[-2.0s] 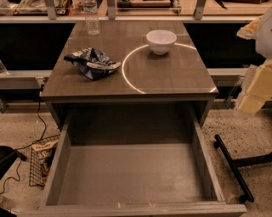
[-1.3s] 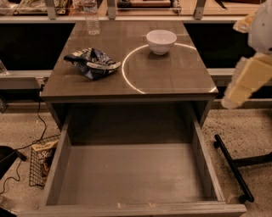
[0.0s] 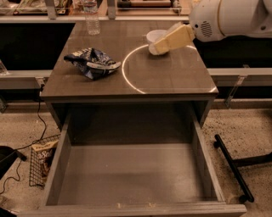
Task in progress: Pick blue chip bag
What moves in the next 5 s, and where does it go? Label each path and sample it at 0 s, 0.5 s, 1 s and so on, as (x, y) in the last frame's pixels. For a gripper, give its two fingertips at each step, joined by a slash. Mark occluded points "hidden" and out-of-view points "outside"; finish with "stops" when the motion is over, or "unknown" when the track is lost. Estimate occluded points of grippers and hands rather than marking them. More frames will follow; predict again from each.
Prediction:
robot gripper with yellow fingers: (152, 51)/(187, 0) (146, 53)/(179, 3) (135, 56)/(165, 10) (121, 61)/(149, 19) (108, 66)/(133, 29) (102, 69)/(127, 34) (98, 72)/(121, 39) (97, 73)/(120, 42) (94, 75)/(117, 44) (91, 77)/(114, 46) (88, 77)/(110, 47)

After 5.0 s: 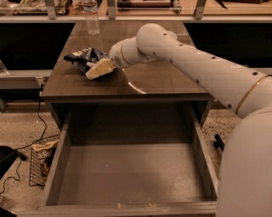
blue chip bag: (92, 63) (90, 62) (88, 60) (87, 59) (86, 59) (86, 54) (88, 47) (90, 55) (99, 68) (113, 84) (117, 99)
robot gripper with yellow fingers: (88, 77)/(110, 47) (89, 73)/(105, 51) (90, 70)/(100, 55) (90, 67)/(96, 57) (90, 67)/(95, 57) (90, 60)/(95, 50) (93, 53)/(98, 42) (97, 62)/(102, 50) (107, 76)/(112, 64) (120, 92)/(126, 80) (124, 107)/(130, 94)

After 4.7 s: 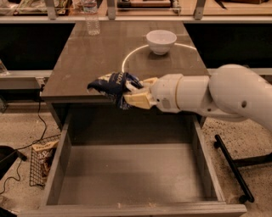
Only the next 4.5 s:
blue chip bag: (117, 89) (117, 103) (116, 118) (116, 130) (115, 133) (120, 145) (124, 154) (125, 160) (126, 162) (128, 166)
robot gripper with yellow fingers: (124, 97)/(130, 85) (124, 111)/(130, 99) (123, 125)/(129, 113) (123, 136)/(129, 124) (122, 139)/(128, 126) (127, 151)/(132, 139) (130, 160)/(136, 148) (132, 166)/(137, 153) (130, 173)/(142, 149) (128, 183)/(149, 141)

